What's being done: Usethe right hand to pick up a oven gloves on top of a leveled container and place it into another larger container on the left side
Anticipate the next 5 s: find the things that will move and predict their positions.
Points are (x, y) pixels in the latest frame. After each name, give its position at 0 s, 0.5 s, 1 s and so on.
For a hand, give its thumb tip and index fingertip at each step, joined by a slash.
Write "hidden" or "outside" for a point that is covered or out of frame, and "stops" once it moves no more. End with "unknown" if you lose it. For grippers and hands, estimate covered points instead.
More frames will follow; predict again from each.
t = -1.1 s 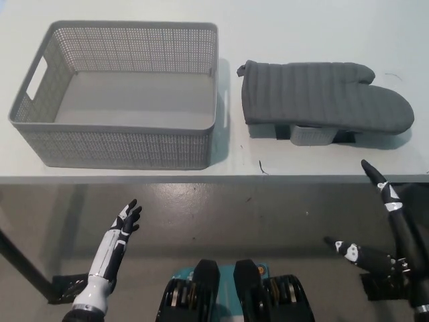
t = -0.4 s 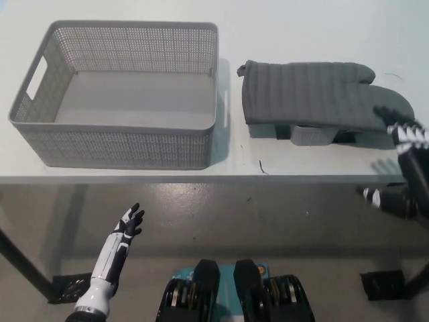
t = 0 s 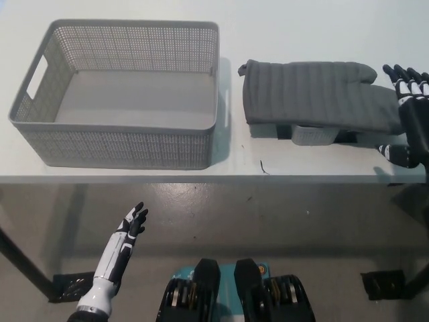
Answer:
gray quilted oven glove: (323, 96) (323, 96) (323, 96) (323, 96) (324, 95) (321, 85) (317, 72) (317, 23) (314, 3) (167, 9) (90, 43)
left robot hand: (143, 228)/(142, 203) (144, 226)/(143, 201) (148, 223)/(149, 203) (151, 225)/(151, 203) (152, 226)/(151, 205) (152, 227)/(151, 206) (153, 225)/(151, 204) (153, 217)/(152, 196) (153, 218)/(151, 197) (155, 220)/(153, 198) (157, 222)/(156, 200)
right robot hand: (377, 147)/(385, 66) (371, 153)/(374, 78) (361, 146)/(365, 74) (367, 142)/(371, 73) (369, 140)/(371, 76) (358, 135)/(355, 105) (354, 122)/(352, 88) (353, 63)/(353, 19) (338, 19)/(339, 0) (228, 31)/(222, 3) (158, 52)/(135, 11)

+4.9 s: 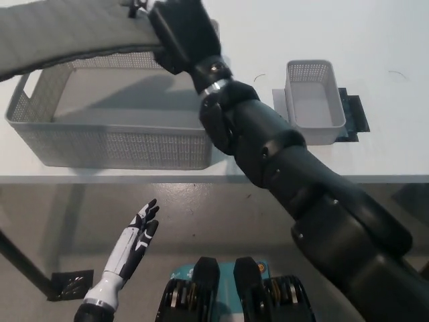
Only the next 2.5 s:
gray quilted oven glove: (84, 32) (115, 84) (129, 97) stops
right robot hand: (154, 48)/(132, 13) (171, 68)/(147, 2) (173, 1)/(164, 0) outside outside (365, 82)/(428, 23)

